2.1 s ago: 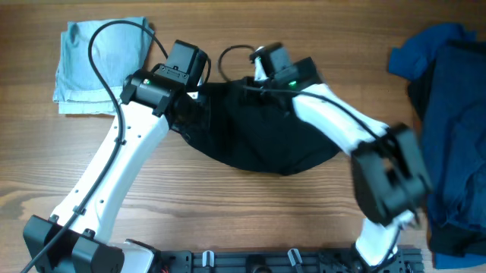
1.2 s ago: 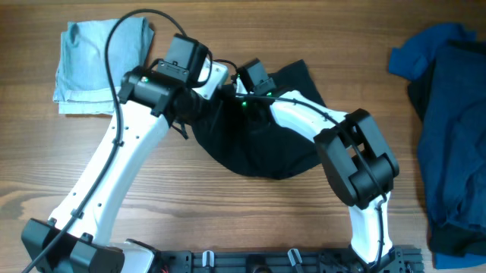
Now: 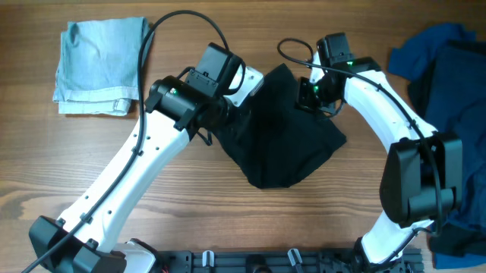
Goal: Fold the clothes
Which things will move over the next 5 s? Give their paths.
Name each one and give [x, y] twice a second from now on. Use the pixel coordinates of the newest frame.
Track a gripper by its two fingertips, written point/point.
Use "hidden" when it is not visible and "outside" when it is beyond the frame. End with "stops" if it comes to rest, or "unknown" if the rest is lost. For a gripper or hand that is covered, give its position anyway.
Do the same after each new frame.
black shorts: [276, 127] [278, 127] [298, 124] [299, 125] [301, 126] [300, 126] [297, 126] [296, 126] [297, 126] [301, 128] [307, 131]
robot's left gripper: [243, 115]/[243, 115] [255, 113]/[256, 113] [275, 109]/[275, 109] [282, 111]/[282, 111] [293, 113]/[299, 118] [301, 89]/[324, 105] [220, 68]/[251, 66] [210, 69]/[241, 65] [210, 72]/[241, 68] stops
robot's right gripper: [300, 107]/[300, 107] [331, 112]/[331, 113] [340, 116]/[341, 116] [339, 120]/[339, 120] [339, 120]/[339, 121] [346, 109]/[346, 109] [340, 109]/[353, 114] [323, 119]/[337, 128] [329, 127]/[329, 127] [342, 131]/[342, 131] [346, 144]/[346, 144]

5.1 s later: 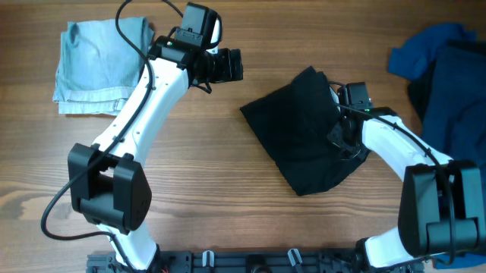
black shorts: [308, 131] [308, 128] [309, 125] [309, 124] [307, 123] [305, 121] [285, 119] [272, 119] stops
robot's left gripper: [209, 73]/[241, 70] [209, 73]/[241, 70] [205, 72]/[238, 69] [203, 72]/[237, 68] [202, 72]/[237, 68] [212, 64]/[246, 61] [215, 72]/[248, 68] [222, 71]/[238, 71] [224, 77]/[241, 77] [222, 81]/[239, 82] [207, 36]/[239, 36]
robot's right gripper: [345, 143]/[348, 145] [347, 138]/[351, 141] [344, 116]/[372, 128] [350, 107]/[351, 108] [354, 134]/[354, 134] [343, 118]/[343, 119] [302, 104]/[305, 104] [313, 86]/[313, 86] [319, 103]/[319, 103] [318, 100]/[318, 100] [324, 99]/[324, 99]

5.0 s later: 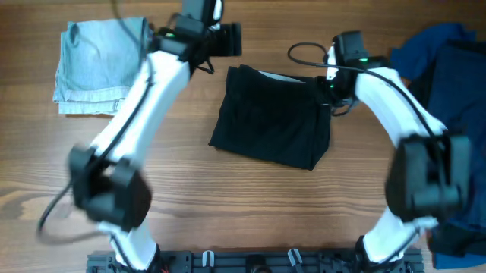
robot's left gripper: [207, 36]/[239, 36] [202, 88]/[221, 87] [207, 107]/[225, 106] [208, 108]/[225, 107] [208, 107]/[226, 105] [200, 101]/[219, 101] [212, 102]/[212, 102] [215, 119]/[215, 119] [214, 124]/[214, 124] [218, 76]/[226, 75] [240, 60]/[240, 60]
robot's right gripper: [324, 99]/[324, 99] [322, 124]/[322, 124] [314, 147]/[314, 147] [318, 139]/[318, 139] [310, 145]/[310, 145] [308, 151]/[308, 151] [315, 141]/[315, 141] [321, 132]/[321, 132] [332, 118]/[343, 121] [354, 108]/[389, 122] [355, 108]/[390, 122]

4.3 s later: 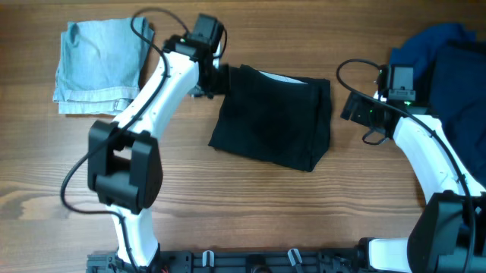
black shorts: [273, 117] [273, 117] [273, 117] [281, 134] [288, 147] [288, 147] [288, 147] [288, 147] [288, 148] [290, 150] [291, 151]
robot's left gripper: [210, 91]/[229, 89] [235, 60]/[235, 60] [240, 71]/[240, 71] [226, 118]/[226, 118] [226, 119]/[229, 118] [237, 80]/[270, 92] [252, 97]/[275, 119] [257, 107]/[278, 127] [260, 112]/[281, 132] [265, 118]/[279, 132] [269, 123]/[275, 128]

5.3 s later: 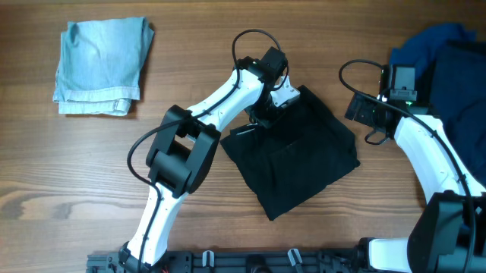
black shorts: [292, 151] [285, 130] [255, 89] [204, 48] [161, 28] [121, 22] [90, 24] [77, 28] [85, 14] [104, 51] [102, 51]
robot's left gripper: [272, 126]/[273, 126] [264, 104]/[265, 104] [233, 68]/[234, 68] [182, 30]/[183, 30] outside [80, 2]/[80, 1] [46, 6]/[46, 5] [38, 3]/[37, 1] [61, 2]/[60, 1] [96, 57]/[96, 57] [82, 80]/[92, 59]

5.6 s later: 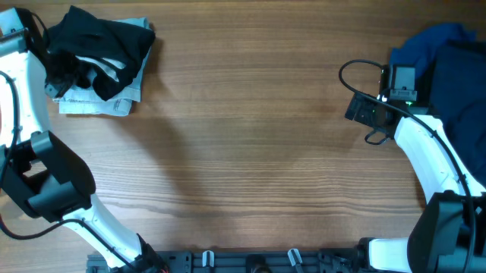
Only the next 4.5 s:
robot's left gripper: [76, 79]/[76, 79] [90, 90]/[90, 90] [79, 82]/[79, 82] [74, 78]/[74, 78] [90, 82]/[90, 82] [86, 77]/[86, 77] [50, 81]/[50, 81] [30, 91]/[30, 91] [81, 98]/[81, 98] [101, 89]/[101, 89]

